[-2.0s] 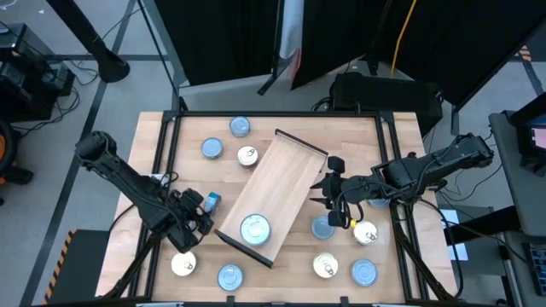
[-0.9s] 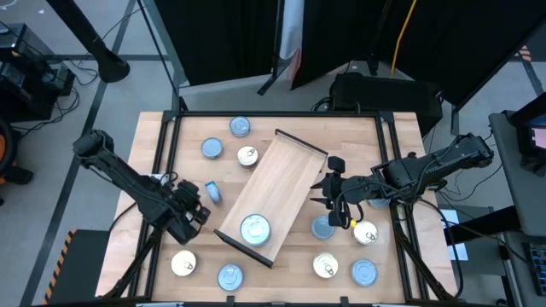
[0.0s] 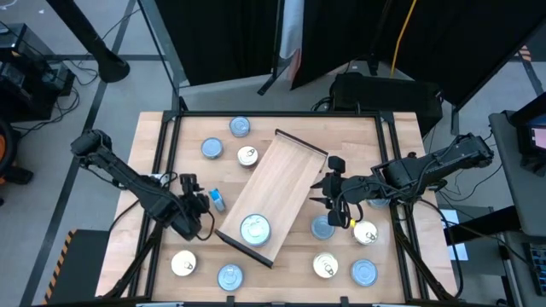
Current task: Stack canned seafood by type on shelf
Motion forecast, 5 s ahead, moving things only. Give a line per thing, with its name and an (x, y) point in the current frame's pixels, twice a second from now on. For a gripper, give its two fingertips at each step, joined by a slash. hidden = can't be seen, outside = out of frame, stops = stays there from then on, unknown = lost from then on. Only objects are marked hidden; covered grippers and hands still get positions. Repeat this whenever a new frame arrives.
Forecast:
blue tuna can: (218, 200) (218, 199) (217, 197) hidden hidden hidden (213, 182) (235, 182) (260, 192) (269, 197) (271, 198)
robot's left gripper: (204, 189)/(205, 202) (207, 195)/(205, 209) (215, 177)/(212, 190) (216, 188)/(208, 201) (220, 190)/(209, 202) (219, 193)/(212, 200) (211, 179)/(208, 186) (231, 167)/(229, 177) (266, 180)/(263, 187) (271, 191)/(268, 197) (273, 181)/(270, 193)

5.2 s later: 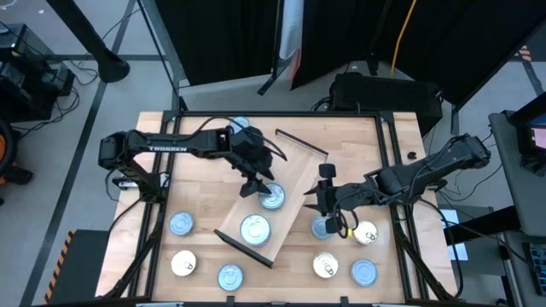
robot's left gripper: (273, 179)/(270, 192) (249, 153)/(250, 170) (221, 165)/(226, 181) (216, 156)/(224, 172) (207, 135)/(219, 148) (213, 127)/(220, 135) (210, 112)/(216, 117) (224, 97)/(225, 99) (224, 111)/(225, 111) (230, 126)/(231, 127) (229, 126)/(229, 126)
robot's right gripper: (304, 205)/(303, 195) (281, 177)/(283, 168) (277, 185)/(276, 177) (276, 184)/(275, 178) (277, 191)/(276, 185) (276, 189)/(275, 183) (276, 187)/(276, 181) (296, 185)/(297, 179) (299, 188)/(299, 182) stops

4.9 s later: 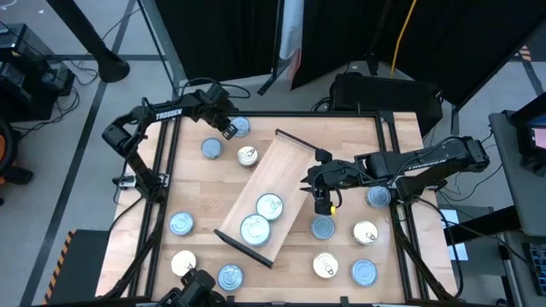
blue tuna can: (240, 126) (240, 126) (234, 126) (226, 130) (225, 134) (230, 142) (232, 145) (233, 146) (233, 146) hidden hidden
robot's left gripper: (228, 126)/(228, 126) (229, 128)/(229, 128) (222, 132)/(223, 132) (216, 136)/(216, 136) (208, 133)/(208, 133) (223, 122)/(224, 132) (229, 130)/(224, 142) (231, 140)/(225, 150) (235, 136)/(227, 149) (235, 133)/(224, 147) (233, 137)/(226, 147)

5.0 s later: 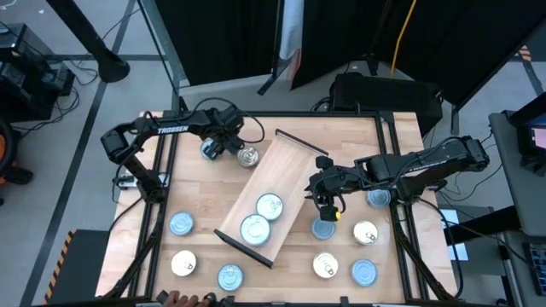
blue tuna can: hidden hidden (233, 136) (240, 158) (247, 179) (251, 187) (251, 191) (254, 192) (264, 194) (298, 181) (294, 198)
robot's left gripper: (233, 137)/(226, 147) (231, 140)/(227, 145) (230, 130)/(230, 138) (236, 150)/(233, 157) (248, 180)/(246, 182) (252, 188)/(250, 190) (253, 188)/(251, 191) (257, 182)/(253, 188) (253, 147)/(246, 160) (226, 139)/(220, 156) (234, 135)/(231, 153)
robot's right gripper: (305, 197)/(305, 191) (305, 197)/(305, 191) (292, 187)/(292, 180) (284, 206)/(283, 196) (265, 206)/(264, 212) (261, 189)/(259, 194) (259, 188)/(257, 191) (261, 191)/(260, 192) (271, 193)/(271, 192) (307, 182)/(310, 177) (299, 201)/(299, 195)

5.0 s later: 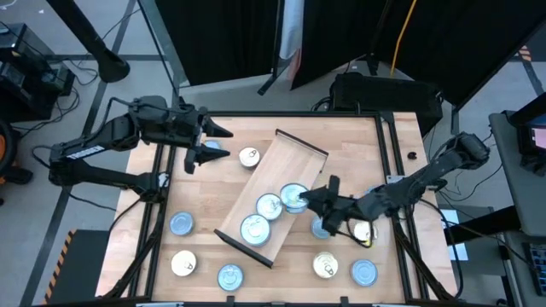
blue tuna can: (294, 198) (277, 200) (274, 203) (273, 205) (271, 205) stops
robot's left gripper: (234, 135)/(231, 153) (238, 137)/(235, 154) (238, 137)/(235, 154) (238, 137)/(235, 154) (238, 137)/(235, 155) (240, 141)/(238, 158) (239, 144)/(236, 161) (225, 196)/(218, 213) (203, 260)/(198, 268) (208, 291)/(208, 292) (218, 283)/(217, 284)
robot's right gripper: (299, 201)/(299, 195) (283, 203)/(281, 199) (281, 203)/(279, 198) (279, 210)/(275, 202) (277, 213)/(272, 203) (280, 218)/(274, 205) (280, 217)/(274, 203) (303, 219)/(301, 203) (310, 227)/(308, 214) (309, 221)/(308, 209) (308, 221)/(308, 209)

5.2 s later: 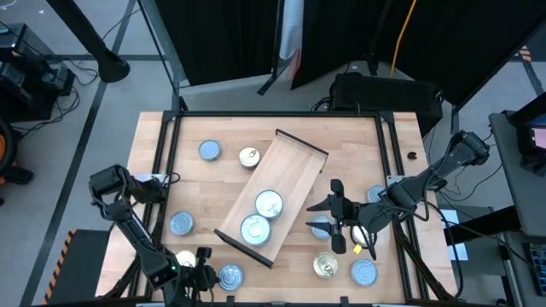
blue tuna can: (229, 277) (229, 275) (226, 273) (226, 273) (226, 273) (221, 273) (216, 274) (214, 269) stops
silver pull-tab can: (185, 263) (185, 263) (184, 263) (183, 263) (182, 262) (178, 261) (173, 260) stops
robot's left gripper: (219, 281)/(219, 281) (217, 275)/(217, 275) (215, 274)/(215, 274) (213, 273)/(213, 273) (215, 272)/(215, 272) (213, 269)/(213, 269) (208, 261)/(208, 261) (201, 252)/(201, 252) (196, 269)/(200, 277) (200, 267)/(210, 283) (204, 264)/(215, 278)

